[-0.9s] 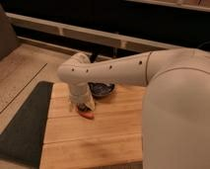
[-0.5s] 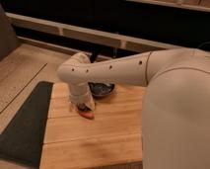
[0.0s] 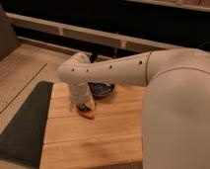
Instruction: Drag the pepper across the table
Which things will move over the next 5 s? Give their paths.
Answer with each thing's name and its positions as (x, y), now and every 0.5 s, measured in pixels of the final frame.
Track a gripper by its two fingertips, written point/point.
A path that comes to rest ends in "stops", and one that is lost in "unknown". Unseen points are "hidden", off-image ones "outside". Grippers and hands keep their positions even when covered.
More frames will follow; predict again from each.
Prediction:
robot's right gripper: (73, 111)/(93, 109) (73, 111)/(93, 109) (73, 111)/(93, 109) (73, 113)/(93, 109) (72, 119)/(89, 106) (73, 115)/(86, 98) (81, 104)/(90, 88) (89, 100)/(96, 85) (90, 112)/(95, 98) (92, 112)/(97, 97) (97, 111)/(101, 97)

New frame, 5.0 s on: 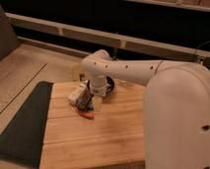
red chili pepper: (84, 114) (84, 114) (84, 114) (84, 114) (84, 114) (84, 114) (84, 113) (84, 114) (83, 116) (86, 118) (96, 117)
dark snack packet: (86, 102) (86, 102) (86, 102) (86, 102) (86, 102) (86, 102) (84, 99) stops
robot's right gripper: (97, 111)/(101, 97) (91, 114)/(93, 100) (85, 120)/(87, 106) (85, 122)/(87, 109) (87, 125)/(90, 112) (88, 124)/(91, 111) (84, 119)/(87, 105) (81, 123)/(83, 109) (83, 121)/(84, 115) (85, 121)/(86, 117) (97, 122)/(98, 117)

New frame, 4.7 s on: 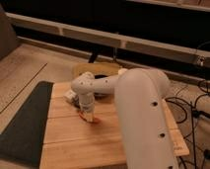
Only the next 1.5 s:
red chili pepper: (89, 119) (100, 115) (112, 112) (121, 109)
robot's right gripper: (88, 122)/(89, 117) (101, 120)/(102, 116) (110, 114)/(111, 110) (121, 110)/(123, 106)

